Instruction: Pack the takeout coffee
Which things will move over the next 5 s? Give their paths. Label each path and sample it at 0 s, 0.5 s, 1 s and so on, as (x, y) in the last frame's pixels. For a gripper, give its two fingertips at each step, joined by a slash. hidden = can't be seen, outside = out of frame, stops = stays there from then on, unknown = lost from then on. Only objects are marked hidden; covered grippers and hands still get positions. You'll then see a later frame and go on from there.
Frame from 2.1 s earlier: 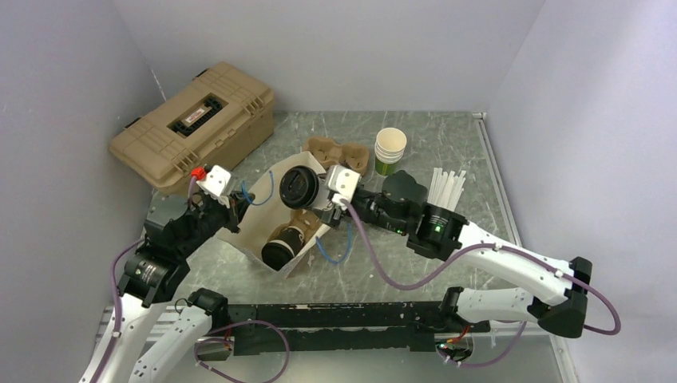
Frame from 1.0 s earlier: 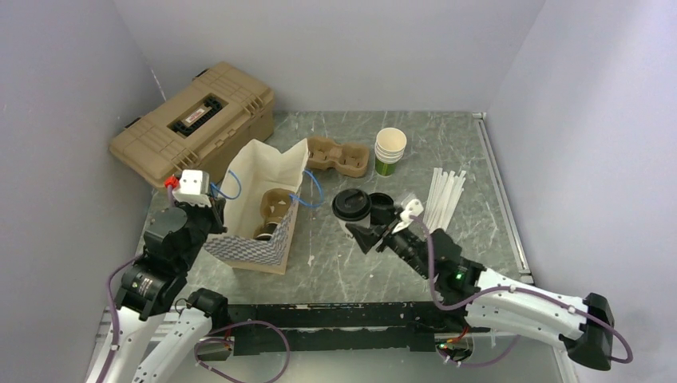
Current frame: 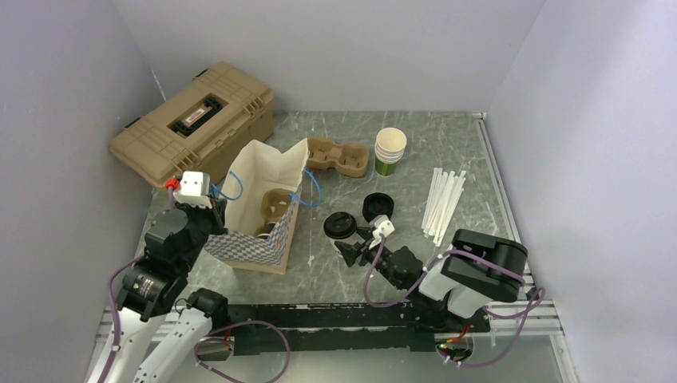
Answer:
white coffee cup with black lid: (340, 231) (342, 232) (345, 230) (342, 237) (338, 247) stops
robot's right gripper: (335, 241)/(351, 228) (337, 242)/(353, 229) (340, 240)/(356, 227) (338, 247)/(353, 233) (334, 259)/(348, 244) (335, 263)/(349, 247) (339, 266)/(352, 249) (342, 267)/(355, 251) (361, 275)/(370, 262) (365, 251)/(376, 238) (362, 231)/(373, 217)

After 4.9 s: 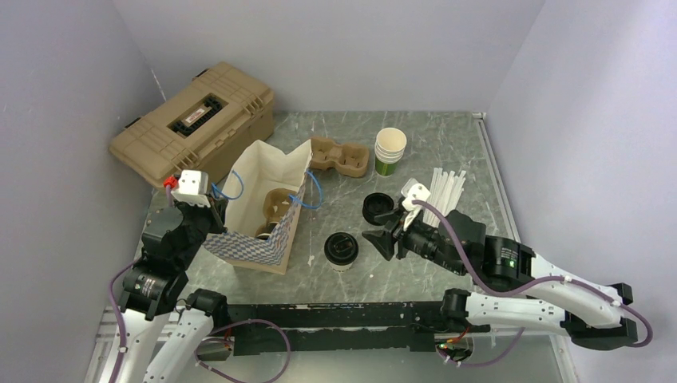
white coffee cup with black lid: (341, 251) (341, 251) (341, 251) (341, 251) (341, 251) (341, 251) (340, 251) (339, 252) (340, 248) (341, 243) (344, 234)
robot's right gripper: (362, 231)/(374, 217) (356, 236)/(379, 208) (355, 236)/(378, 213) (335, 239)/(361, 217) (331, 246)/(359, 228) (331, 253)/(357, 236) (327, 256)/(353, 239) (327, 249)/(354, 232) (327, 254)/(350, 238) (329, 253)/(349, 239) (339, 235)/(360, 221)

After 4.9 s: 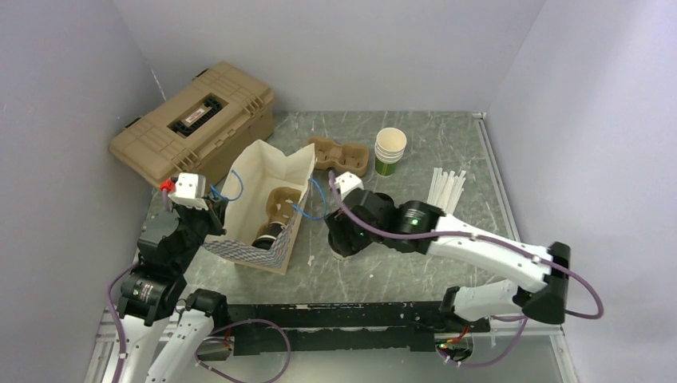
white coffee cup with black lid: (343, 239) (351, 193) (328, 173) (291, 188) (280, 196) (276, 197) (275, 196) hidden hidden hidden hidden
paper bag with blue handles: (261, 208) (267, 198) (263, 206) (266, 208) (265, 212) (266, 212) (267, 208) (268, 207) (270, 210) (272, 215) (275, 225)
black coffee cup with lid: (268, 238) (270, 234) (252, 229) (255, 230) (258, 234) (257, 234) (255, 232) (256, 236) (257, 240) (258, 242) (258, 246)
brown cardboard cup carrier: (279, 213) (280, 203) (271, 201) (270, 202) (269, 210) (265, 211) (262, 207) hidden (269, 220) stops
robot's left gripper: (226, 198)/(226, 198) (227, 191)/(227, 191) (226, 178)/(226, 178) (231, 180)/(231, 180) (235, 185)/(235, 185) (236, 188)/(236, 188) (236, 189)/(236, 189) (235, 187)/(235, 187) (236, 186)/(236, 186) (238, 191)/(238, 191) (240, 196)/(240, 196)
robot's right gripper: (337, 241)/(358, 227) (354, 198)/(377, 181) (342, 177)/(365, 156) (285, 202)/(305, 179) (276, 208)/(294, 187) (276, 201)/(295, 182) (274, 200)/(292, 182) (259, 203)/(278, 184) (262, 219)/(280, 198) (275, 212)/(293, 193) (280, 217)/(297, 198)

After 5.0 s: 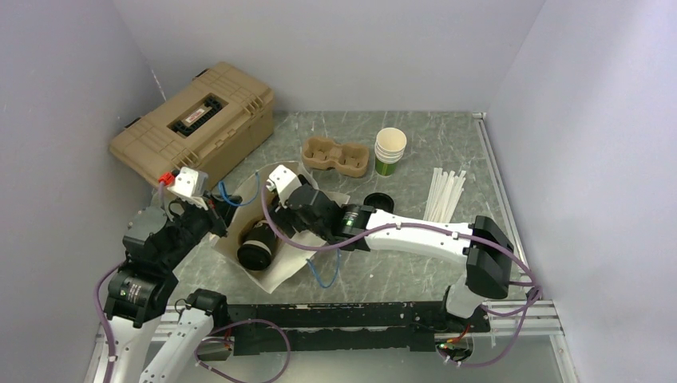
white coffee cup with black lid: hidden hidden hidden hidden hidden hidden hidden (277, 207) (279, 206) (288, 217) (297, 229)
paper bag with blue handles: (275, 226) (273, 231) (271, 222) (264, 214) (258, 211) (257, 211) (258, 212) (259, 213) (260, 213) (265, 224) (270, 237)
robot's left gripper: (240, 197)/(240, 197) (242, 198)/(242, 198) (241, 198)/(241, 198) (241, 186)/(241, 186) (233, 187)/(233, 187) (232, 187)/(232, 187) (232, 189)/(232, 189) (232, 189)/(232, 189) (234, 191)/(234, 191) (243, 187)/(243, 187) (257, 193)/(257, 193)
robot's right gripper: (280, 217)/(297, 198) (282, 220)/(299, 202) (278, 219)/(295, 201) (271, 210)/(287, 193) (265, 211)/(280, 195) (267, 210)/(284, 194) (266, 207)/(290, 187) (267, 186)/(294, 167) (283, 179)/(312, 160) (337, 208)/(361, 185) (382, 222)/(408, 208)

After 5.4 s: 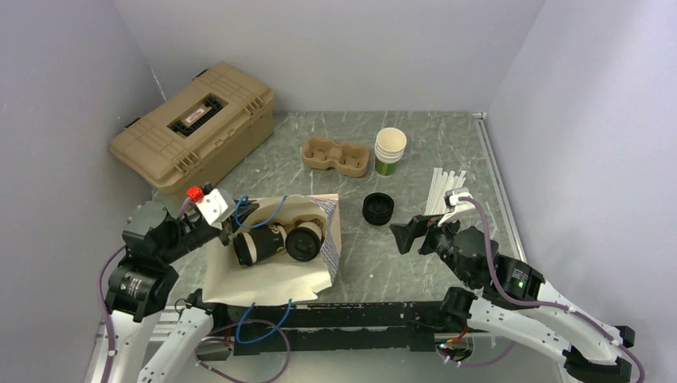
white coffee cup with black lid: (305, 239) (314, 246) (310, 240) (310, 234) (313, 234) (315, 243) (306, 217) (299, 201) (300, 209) (302, 207) (304, 204)
paper bag with blue handles: (275, 248) (288, 256) (284, 247) (280, 241) (279, 242) (286, 251) (287, 226) (287, 212) (289, 220) (294, 219) (295, 218)
black coffee cup with lid: (259, 244) (269, 256) (266, 254) (265, 247) (266, 238) (270, 254) (263, 234) (257, 219) (259, 224) (264, 226) (267, 226)
brown cardboard cup carrier: (294, 230) (300, 237) (293, 233) (293, 227) (298, 224) (299, 235) (289, 214) (282, 201) hidden (289, 202) (289, 203)
robot's left gripper: (258, 203)/(258, 203) (258, 220)/(258, 220) (256, 214)/(256, 214) (257, 183)/(257, 183) (262, 194)/(262, 194) (264, 222)/(264, 222) (257, 180)/(257, 180) (269, 183)/(269, 183) (279, 212)/(279, 212) (279, 208)/(279, 208) (279, 187)/(279, 187)
robot's right gripper: (392, 223)/(421, 216) (385, 225)/(416, 217) (388, 212)/(422, 208) (403, 200)/(435, 198) (393, 201)/(424, 195) (388, 228)/(409, 207) (384, 228)/(404, 206) (396, 234)/(415, 210) (392, 239)/(411, 216) (386, 242)/(404, 219) (346, 221)/(361, 198)

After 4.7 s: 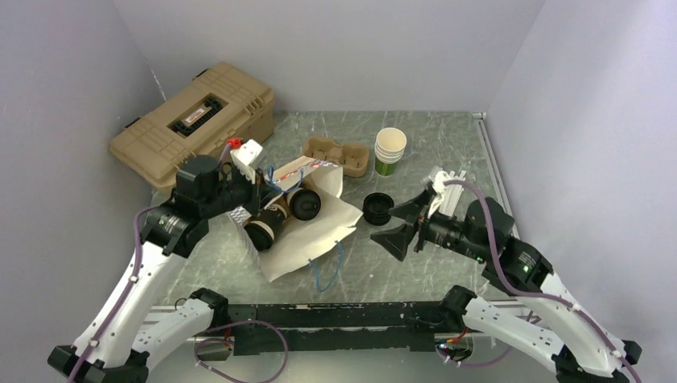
white coffee cup with black lid: (303, 202) (305, 205) (304, 209) (305, 209) (305, 207) (302, 205) (298, 211) (295, 216) stops
paper bag with blue handles: (297, 216) (293, 220) (292, 225) (293, 225) (292, 221) (289, 219) (284, 225) (280, 231) stops
black coffee cup with lid: (267, 225) (267, 227) (265, 231) (263, 234) (260, 232) (259, 231) (256, 236) (253, 240) stops
brown cardboard cup carrier: (289, 202) (290, 204) (289, 209) (287, 211) (286, 211) (284, 211) (281, 214) stops
robot's left gripper: (280, 190)/(280, 190) (277, 193)/(277, 193) (276, 198)/(276, 198) (275, 199)/(275, 199) (272, 197)/(272, 197) (269, 196)/(269, 196) (271, 200)/(271, 200) stops
robot's right gripper: (370, 233)/(387, 210) (307, 240)/(322, 214) (282, 245)/(299, 226) (265, 252)/(278, 239) (257, 246)/(268, 236) (252, 241)/(256, 237) (261, 246)/(261, 246) (273, 238)/(275, 235) (260, 262)/(269, 252) (243, 263)/(255, 250) (246, 259)/(251, 253)

